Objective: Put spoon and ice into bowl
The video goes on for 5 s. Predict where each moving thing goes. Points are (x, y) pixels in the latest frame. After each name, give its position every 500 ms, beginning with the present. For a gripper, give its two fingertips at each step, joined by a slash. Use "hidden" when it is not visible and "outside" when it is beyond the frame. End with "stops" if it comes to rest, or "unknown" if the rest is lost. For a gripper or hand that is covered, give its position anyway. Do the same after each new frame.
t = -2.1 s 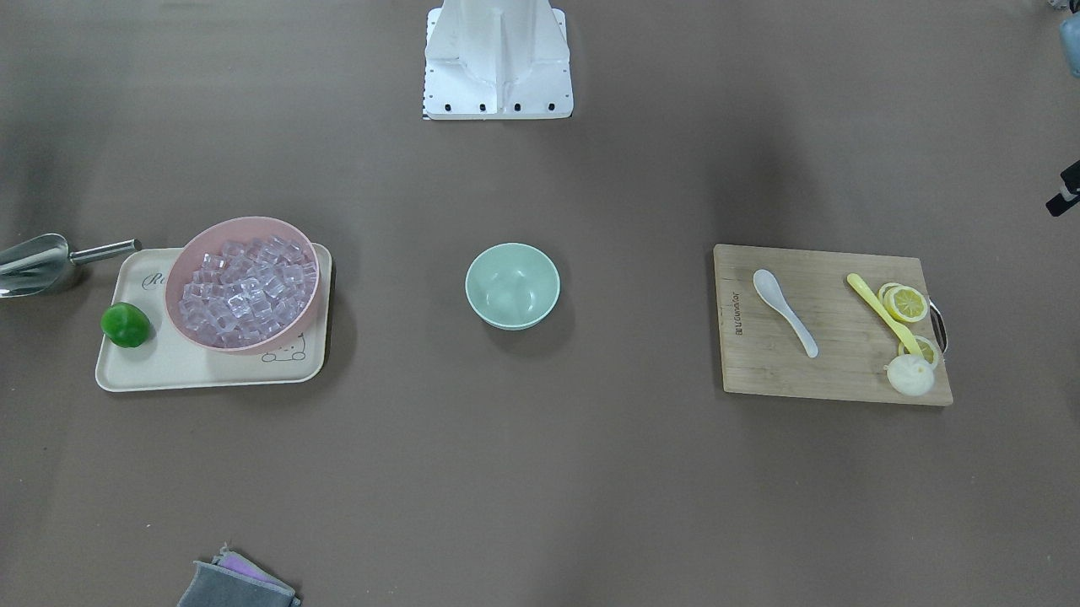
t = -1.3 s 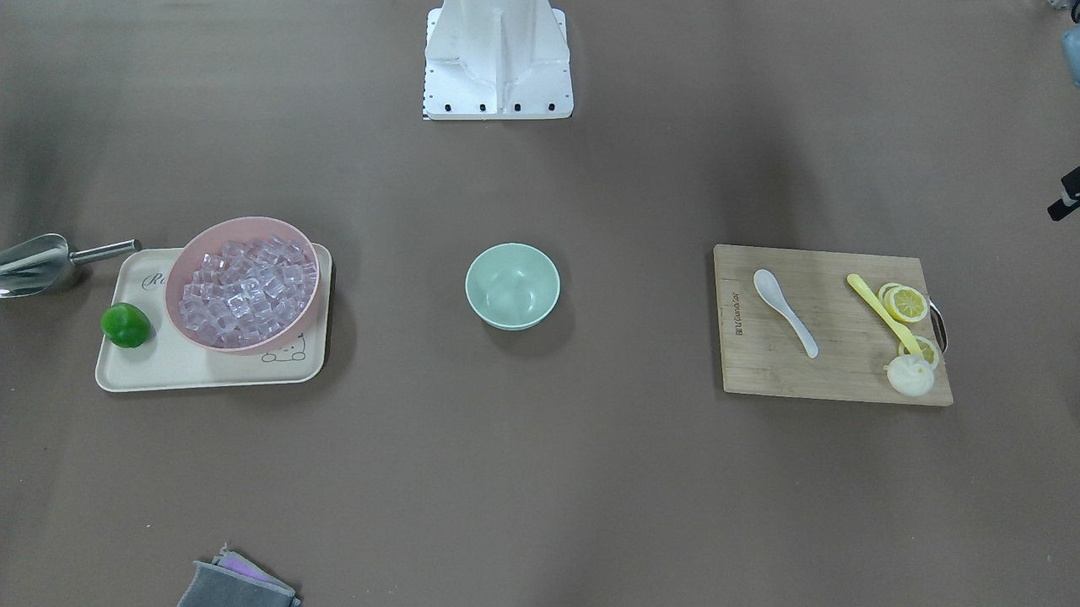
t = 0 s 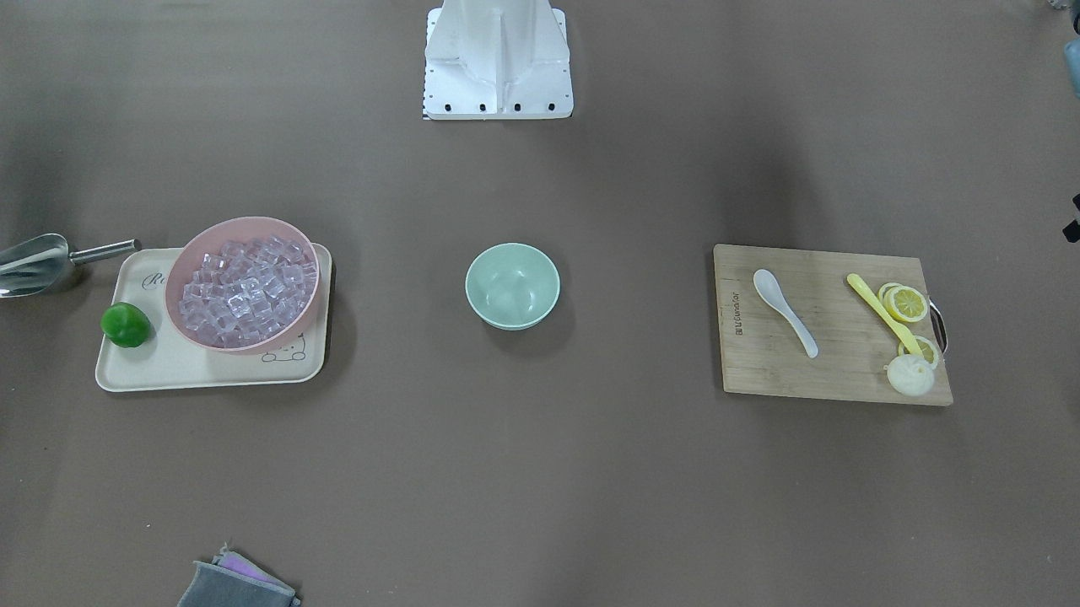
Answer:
white ceramic spoon: (785, 310) (785, 310) (785, 310) (785, 310) (785, 310) (776, 308) (758, 303) (739, 298) (619, 292) (569, 298) (527, 305)
robot's left gripper: outside/(1069, 239) outside/(1071, 243) (1028, 268)/(975, 266) (916, 282)/(864, 285) (838, 302)/(792, 311) (809, 320)/(772, 329) (789, 327)/(784, 329) (744, 317)/(741, 318) (619, 309)/(616, 309) (542, 311)/(538, 311) (537, 307)/(518, 308)
robot's right gripper: outside outside (59, 317)/outside (206, 289)/(152, 311) (280, 278)/(231, 298) (290, 277)/(241, 297) (293, 277)/(244, 297) (296, 276)/(247, 296) (292, 277)/(244, 298) (271, 286)/(220, 308) (271, 288)/(216, 311)

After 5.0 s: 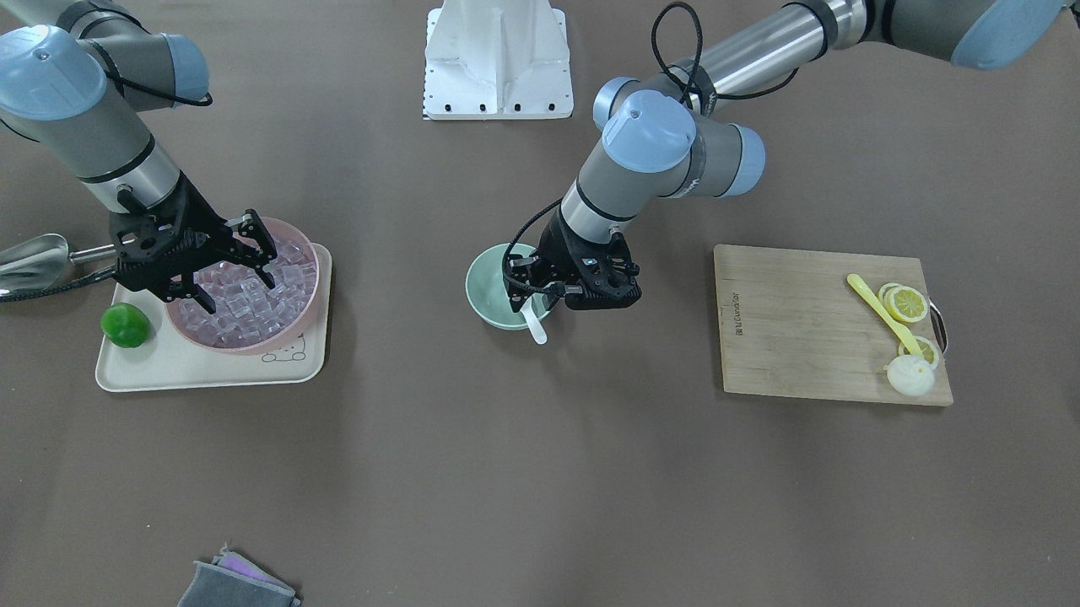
clear ice cube: (246, 288) (246, 288) (246, 288) (246, 288) (242, 288) (294, 284) (396, 277) (498, 270) (497, 281) (496, 293) (496, 295)
robot's left gripper: (539, 307)/(517, 308) (559, 303)/(503, 305) (562, 304)/(506, 306) (567, 307)/(511, 309) (568, 310)/(512, 312) (580, 307)/(522, 306) (704, 290)/(648, 282) (816, 292)/(764, 280) (827, 292)/(775, 282) (975, 295)/(921, 279) outside
robot's right gripper: (271, 288)/(216, 310) (273, 282)/(222, 303) (273, 280)/(234, 296) (269, 282)/(241, 294) (260, 285)/(242, 292) (245, 281)/(229, 288) (406, 263)/(390, 267) (508, 267)/(489, 271) (482, 273)/(424, 286) (187, 283)/(113, 307) outside

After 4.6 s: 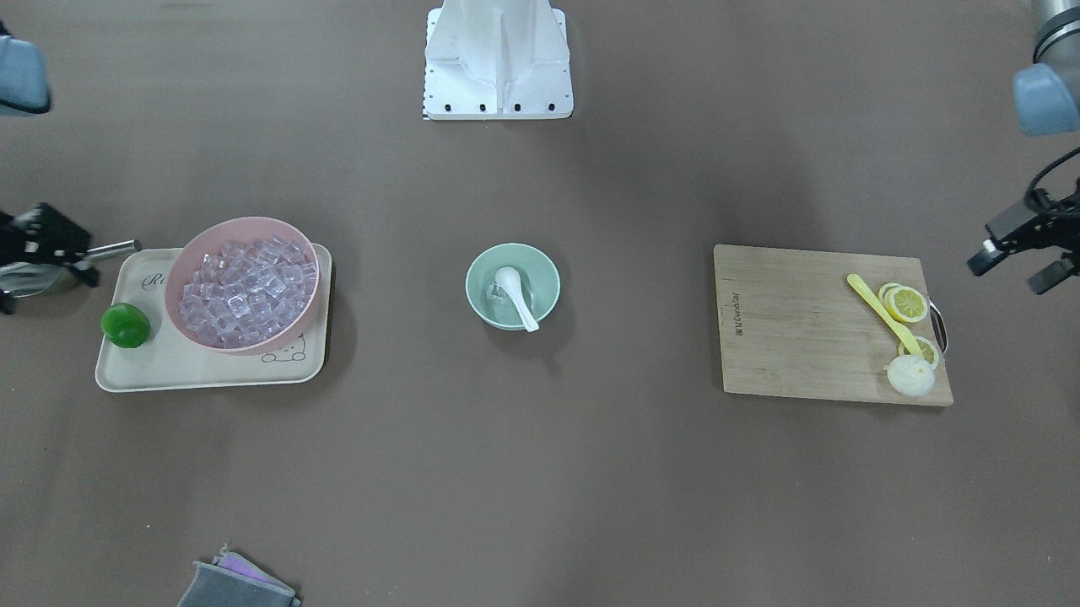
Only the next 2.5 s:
robot's left gripper: (1028, 290)/(972, 272) outside outside outside outside outside
robot's right gripper: (98, 283)/(21, 309) outside outside outside outside outside

